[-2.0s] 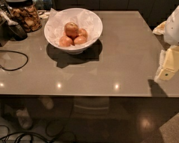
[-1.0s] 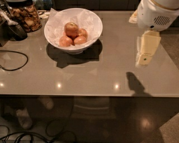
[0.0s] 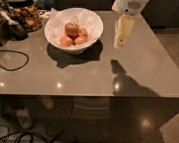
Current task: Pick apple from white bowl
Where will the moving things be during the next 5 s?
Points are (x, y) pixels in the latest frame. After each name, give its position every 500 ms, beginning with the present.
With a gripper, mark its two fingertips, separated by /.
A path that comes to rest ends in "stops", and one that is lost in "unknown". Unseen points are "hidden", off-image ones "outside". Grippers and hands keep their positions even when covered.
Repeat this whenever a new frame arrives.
robot gripper: (117, 47)/(113, 9) (115, 45)/(111, 7) (110, 42)/(106, 6) (105, 36)/(102, 1) (100, 32)/(97, 0) (93, 26)/(91, 0) (88, 22)/(86, 0) (83, 23)/(81, 0) (79, 23)/(77, 0) (77, 23)/(75, 2) (76, 27)/(74, 4)

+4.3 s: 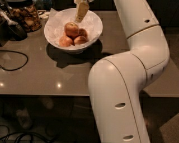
red-yellow apple: (71, 29) (71, 29) (71, 29) (71, 29) (71, 29) (71, 29) (71, 29) (71, 29) (72, 29) (72, 28) (72, 24)
robot gripper: (77, 22)/(75, 2) (76, 26)/(74, 3) (75, 28)/(73, 7) (74, 30)/(73, 11) (73, 31)/(72, 14) (73, 33)/(72, 16) (73, 35)/(72, 19) (72, 36)/(72, 21) (73, 36)/(72, 22) (73, 35)/(72, 21) (73, 32)/(72, 18)

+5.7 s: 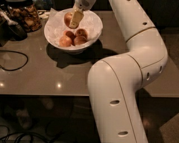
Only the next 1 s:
red-yellow apple: (71, 20) (70, 11) (69, 3)
robot gripper: (72, 27)/(72, 13) (71, 19)/(71, 7) (70, 10)/(70, 0)

